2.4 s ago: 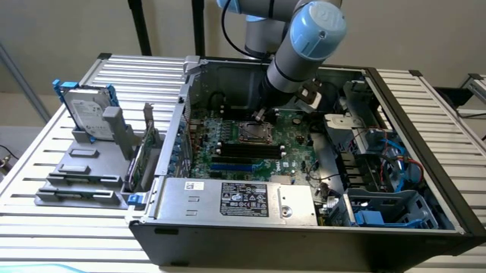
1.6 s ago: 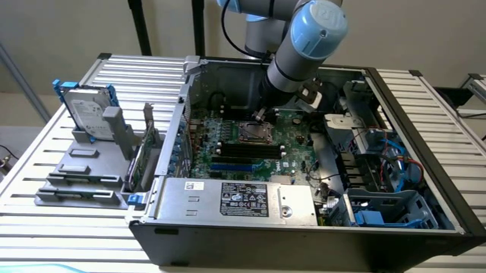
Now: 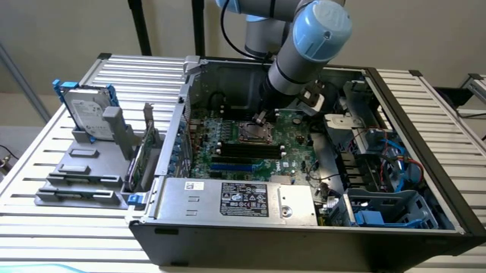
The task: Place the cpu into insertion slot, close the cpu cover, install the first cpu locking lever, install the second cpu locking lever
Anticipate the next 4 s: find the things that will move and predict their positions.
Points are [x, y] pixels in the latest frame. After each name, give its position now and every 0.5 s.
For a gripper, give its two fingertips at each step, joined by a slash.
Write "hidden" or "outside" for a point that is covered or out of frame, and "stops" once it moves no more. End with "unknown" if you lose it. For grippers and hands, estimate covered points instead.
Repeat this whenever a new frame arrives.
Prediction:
gripper: [258, 122]/[258, 121] [258, 123]/[258, 123] [259, 125]/[259, 125] [259, 127]/[259, 127] [258, 129]/[258, 128] [255, 130]/[255, 130] [251, 131]/[251, 131] [246, 131]/[246, 131] [244, 131]/[244, 131]

